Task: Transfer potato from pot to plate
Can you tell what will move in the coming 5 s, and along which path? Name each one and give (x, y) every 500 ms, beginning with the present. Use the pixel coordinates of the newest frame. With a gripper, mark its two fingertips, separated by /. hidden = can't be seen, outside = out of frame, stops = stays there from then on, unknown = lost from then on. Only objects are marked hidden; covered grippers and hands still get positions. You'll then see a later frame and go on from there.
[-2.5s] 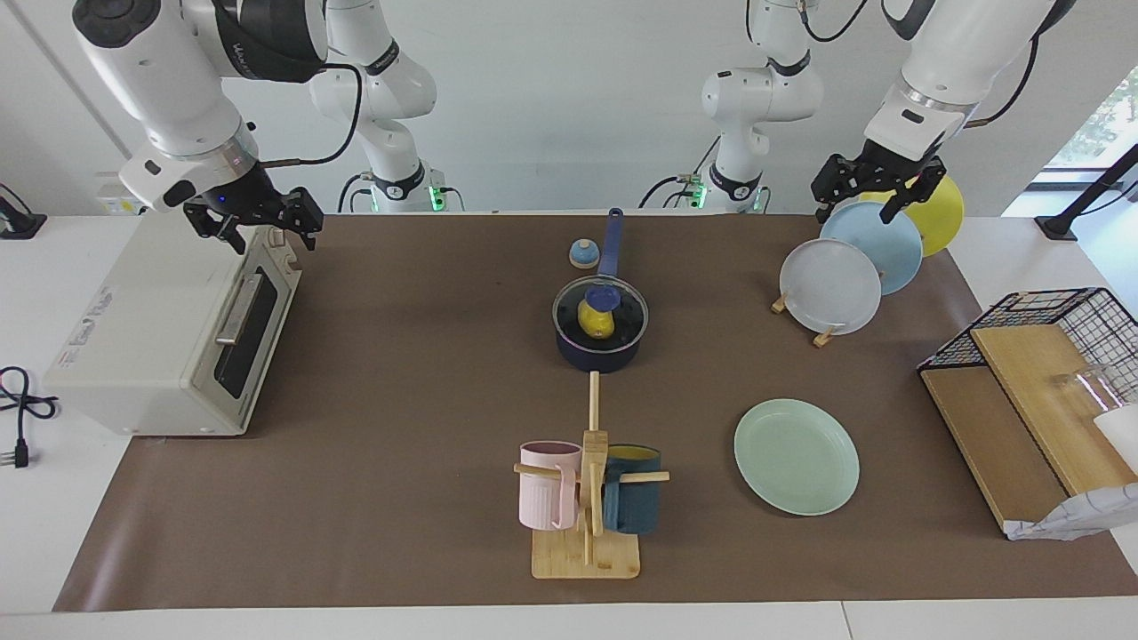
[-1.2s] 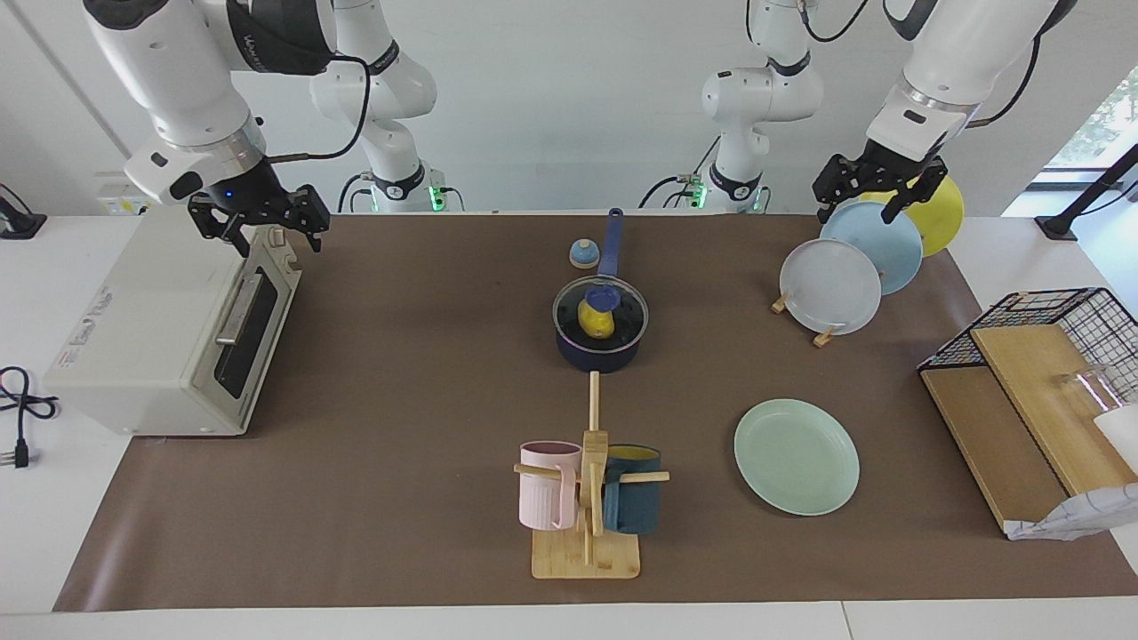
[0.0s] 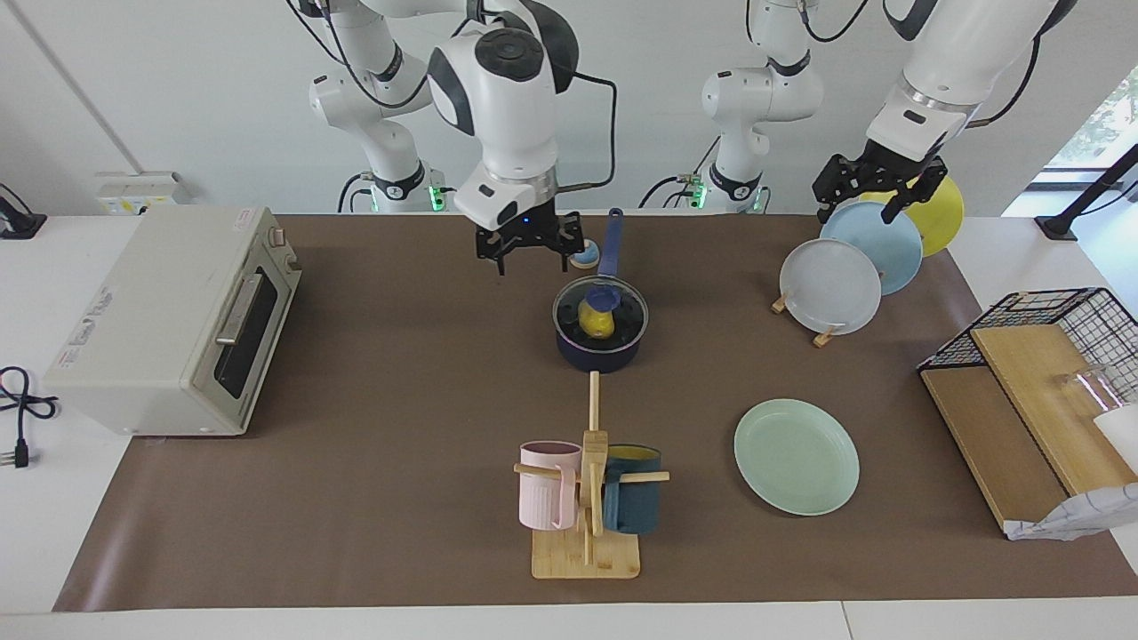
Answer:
glass lid with blue knob: (599, 313) (599, 313) (599, 313) (599, 313) (599, 313) (599, 313) (598, 312) (498, 356) (398, 392) (369, 396) (360, 393)
robot's left gripper: (826, 219)/(886, 218) (827, 220)/(887, 219) (823, 227)/(882, 226) (822, 226)/(881, 226) (822, 227)/(881, 226) (821, 227)/(880, 226) (817, 227)/(876, 226) (757, 236)/(812, 228) (663, 258)/(710, 243) (604, 293)/(646, 275) (589, 319)/(628, 300)
robot's right gripper: (550, 279)/(605, 278) (574, 285)/(626, 283) (580, 299)/(629, 296) (582, 301)/(630, 298) (584, 307)/(623, 304) (587, 308)/(620, 305) (576, 309)/(611, 306) (471, 361)/(508, 353) (368, 388)/(407, 377) (343, 397)/(380, 387) (338, 391)/(375, 382)

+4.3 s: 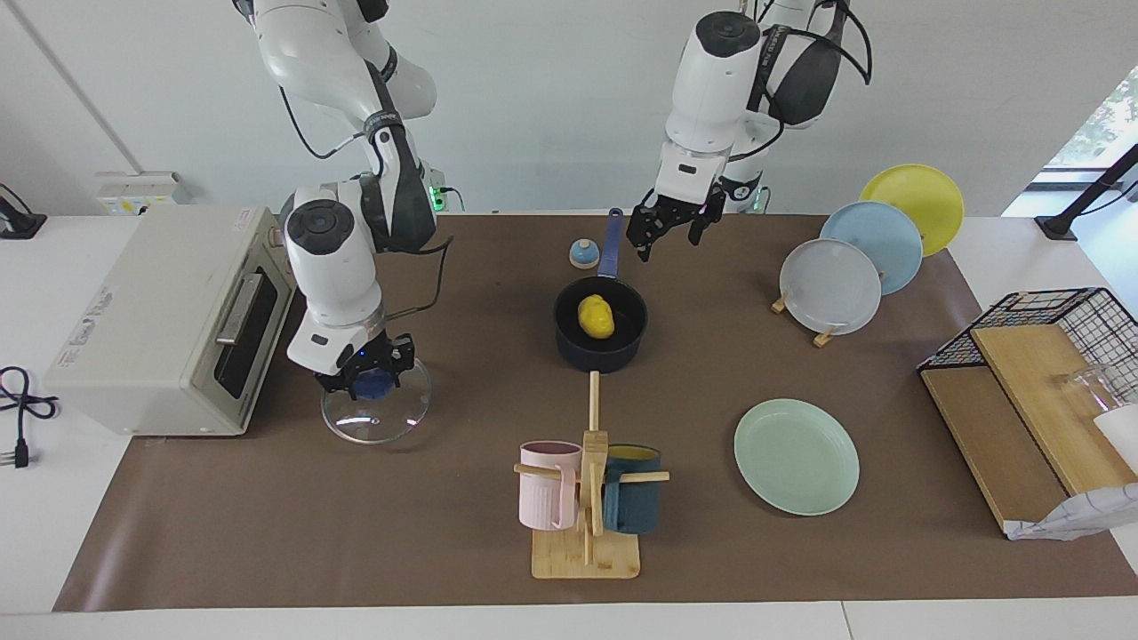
yellow potato: (596, 316) (596, 316) (596, 316) (597, 318) (597, 318) (597, 318) (596, 318) (602, 317) (619, 310) (769, 357) (805, 429)
robot's left gripper: (618, 269)/(663, 252) (596, 317)/(635, 298) (581, 319)/(620, 301) (576, 324)/(614, 306) (571, 319)/(610, 302) (572, 319)/(609, 302) (577, 317)/(603, 306) (584, 317)/(609, 305) (638, 306)/(665, 291) (761, 348)/(792, 337) (789, 420)/(821, 413)
robot's right gripper: (349, 400)/(386, 389) (339, 392)/(375, 383) (328, 387)/(380, 375) (278, 330)/(341, 319) (267, 276)/(331, 273) (273, 266)/(335, 264) (253, 264)/(316, 264) (255, 262)/(317, 262) (251, 262)/(313, 263) (247, 262)/(309, 264) (241, 261)/(303, 263)

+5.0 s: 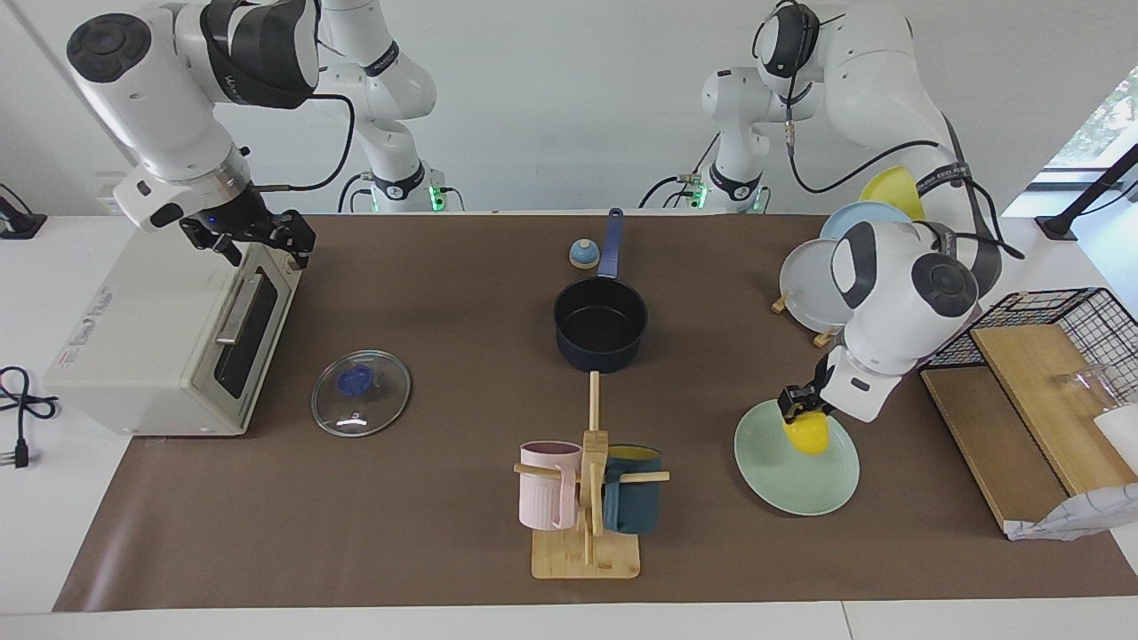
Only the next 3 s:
yellow potato: (805, 428) (796, 441) (782, 448) (763, 443) stops
robot's left gripper: (790, 417)/(822, 411) (776, 437)/(808, 433) (779, 433)/(829, 428) (842, 332)/(900, 325) (833, 243)/(892, 238) (825, 232)/(883, 228) (829, 233)/(889, 231)

